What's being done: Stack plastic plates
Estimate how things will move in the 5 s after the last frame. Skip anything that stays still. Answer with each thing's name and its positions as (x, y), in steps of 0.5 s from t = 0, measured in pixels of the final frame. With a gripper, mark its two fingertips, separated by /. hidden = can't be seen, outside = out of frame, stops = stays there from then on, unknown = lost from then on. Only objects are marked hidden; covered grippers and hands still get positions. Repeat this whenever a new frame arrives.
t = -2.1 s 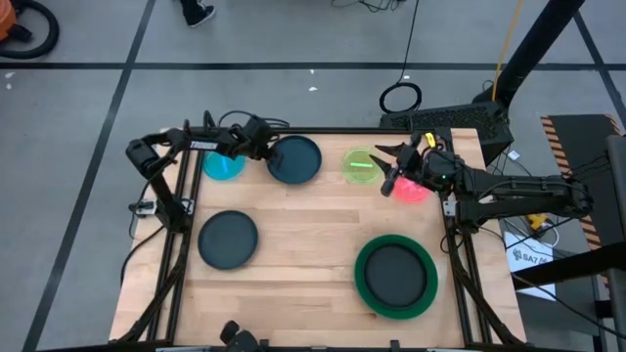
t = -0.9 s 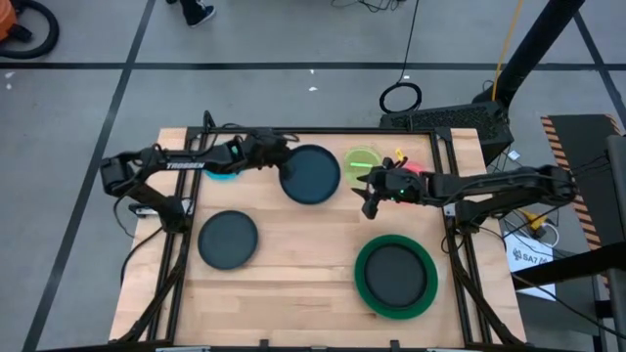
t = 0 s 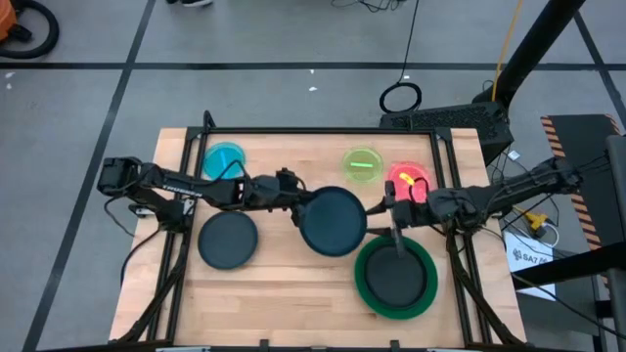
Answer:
dark blue plate: (333, 221) (335, 232) (353, 242) (366, 251) (375, 258) (381, 263) (384, 265) (389, 269) (395, 273) stops
robot's left gripper: (316, 195)/(316, 195) (316, 207)/(316, 207) (324, 216)/(324, 216) (354, 224)/(354, 224) (364, 232)/(364, 232) (365, 233)/(365, 234) (366, 233)/(367, 234) (364, 231)/(368, 238) (358, 220)/(364, 232) (310, 203)/(315, 215) (272, 193)/(277, 204)
robot's right gripper: (362, 230)/(360, 217) (375, 256)/(370, 242) (386, 267)/(380, 252) (394, 278)/(386, 263) (397, 282)/(389, 267) (397, 282)/(389, 267) (397, 282)/(389, 267) (397, 282)/(389, 267) (393, 278)/(386, 263) (373, 242)/(373, 229) (354, 225)/(356, 214)

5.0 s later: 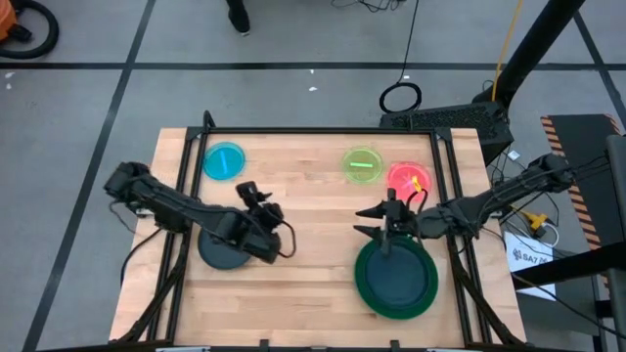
dark grey plate: (228, 240) (228, 240) (228, 240) (228, 240) (228, 240) (228, 240) (228, 239) (230, 233) (237, 244) (247, 250) (262, 260)
robot's left gripper: (272, 193)/(277, 204) (270, 224)/(269, 238) (247, 209)/(245, 224) (232, 191)/(232, 207) stops
robot's right gripper: (354, 225)/(356, 214) (322, 210)/(326, 199) (281, 203)/(285, 192) (257, 209)/(261, 199) (249, 218)/(253, 209) (252, 222)/(257, 213) (253, 227)/(257, 219) (253, 228)/(257, 220) (253, 223)/(255, 220) (256, 220)/(256, 220) (265, 226)/(265, 226)

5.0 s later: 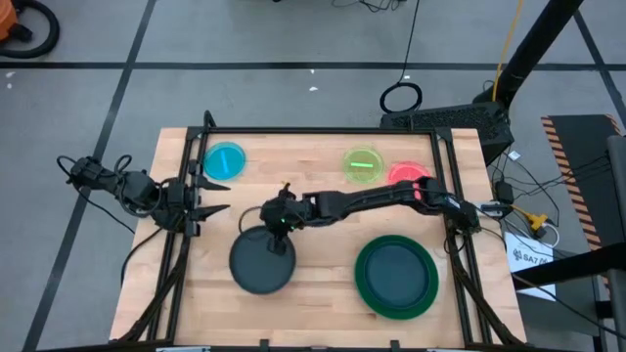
dark grey plate: (262, 260) (286, 275) (312, 277) (342, 275) (374, 272) (389, 271) (393, 273) stops
robot's left gripper: (231, 190)/(230, 205) (230, 189)/(230, 205) (230, 189)/(230, 204) (230, 188)/(230, 204) (230, 188)/(230, 204) (231, 189)/(230, 204) (235, 192)/(234, 207) (241, 195)/(240, 211) (243, 196)/(242, 211) (245, 196)/(245, 212) (265, 188)/(268, 202)
robot's right gripper: (265, 226)/(265, 226) (285, 239)/(285, 239) (314, 242)/(314, 242) (358, 236)/(359, 236) (384, 238)/(384, 238) (389, 239)/(389, 239) (390, 243)/(390, 240) (390, 244)/(391, 238) (393, 242)/(394, 238) (389, 232)/(391, 227) (378, 212)/(381, 207)

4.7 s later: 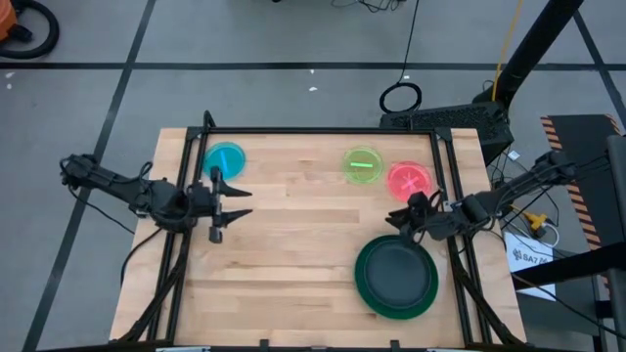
robot's left gripper: (252, 194)/(252, 209) (268, 177)/(272, 191) (266, 159)/(271, 172) (263, 146)/(269, 158) stops
robot's right gripper: (386, 219)/(389, 215) (372, 208)/(375, 203) (374, 180)/(379, 177) (369, 175)/(374, 171) (351, 169)/(357, 164) (347, 176)/(354, 170) (345, 178)/(352, 172) (345, 176)/(349, 172) (343, 178)/(345, 176) (343, 178)/(343, 178) (341, 184)/(341, 184)

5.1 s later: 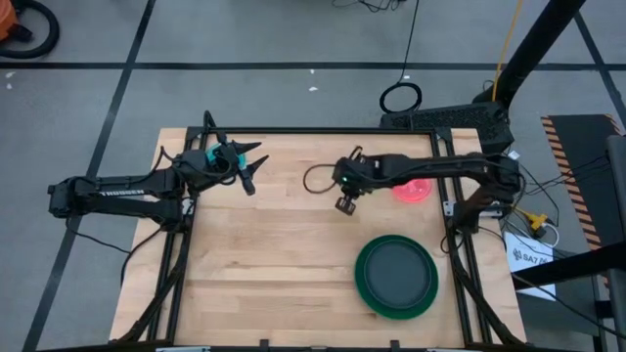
small translucent green plate: (358, 173) (353, 212) (373, 251) (388, 263) (391, 267) (392, 269) stops
robot's left gripper: (261, 143)/(268, 155) (261, 143)/(268, 155) (261, 143)/(268, 155) (261, 144)/(268, 155) (261, 145)/(268, 156) (261, 145)/(268, 156) (258, 147)/(265, 157) (237, 159)/(246, 165) (239, 160)/(248, 166) (237, 160)/(246, 166) (230, 163)/(238, 170)
robot's right gripper: (342, 188)/(342, 188) (354, 230)/(354, 230) (374, 271)/(374, 271) (386, 284)/(386, 284) (386, 285)/(386, 284) (385, 287)/(388, 281) (373, 272)/(377, 261) (368, 247)/(370, 237) (362, 228)/(364, 218) (355, 218)/(356, 208) (355, 212)/(357, 202)

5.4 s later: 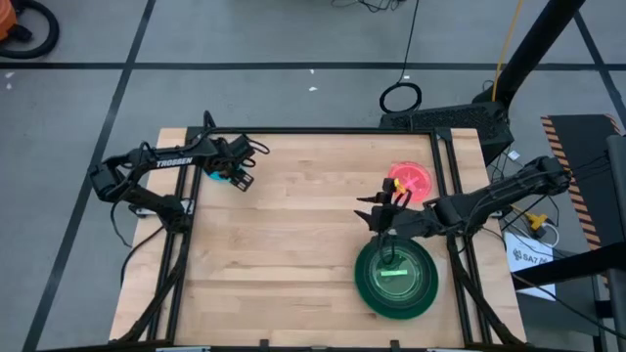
robot's left gripper: (228, 170)/(237, 176) (227, 172)/(235, 179) (226, 177)/(233, 184) (227, 178)/(233, 183) (230, 180)/(232, 181) (235, 182)/(236, 184) (250, 196)/(250, 197) (257, 211)/(258, 213) (260, 219)/(260, 221) (252, 200)/(252, 202) (243, 186)/(243, 188)
robot's right gripper: (355, 209)/(357, 199) (353, 212)/(355, 202) (353, 212)/(355, 202) (353, 212)/(355, 202) (353, 212)/(355, 202) (353, 213)/(355, 203) (345, 222)/(349, 214) (322, 209)/(327, 202) (307, 199)/(312, 192) (296, 194)/(301, 187) (296, 194)/(301, 187)

